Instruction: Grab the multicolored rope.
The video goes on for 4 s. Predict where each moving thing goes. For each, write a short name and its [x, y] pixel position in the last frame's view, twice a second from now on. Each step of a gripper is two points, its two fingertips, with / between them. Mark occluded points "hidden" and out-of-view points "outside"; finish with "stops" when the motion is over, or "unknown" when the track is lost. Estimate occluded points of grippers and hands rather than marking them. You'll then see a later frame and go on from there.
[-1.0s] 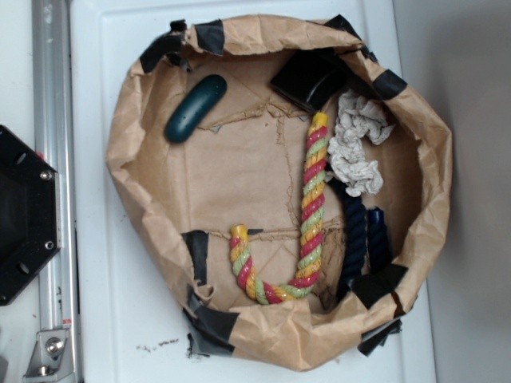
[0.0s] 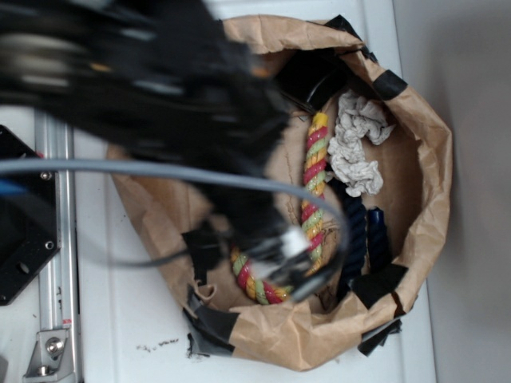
crumpled white paper: [356, 142] [357, 143] [357, 143] [357, 143] [356, 142] [356, 142] [356, 142] [359, 142] [372, 140]
robot's right gripper: [222, 180]/[271, 269] [274, 204]/[327, 259] [298, 236]/[337, 283] [289, 257]/[304, 280] [272, 200]/[282, 223] [246, 145]/[288, 180] [257, 161]/[319, 198] [273, 189]/[333, 228] [298, 190]/[349, 224]

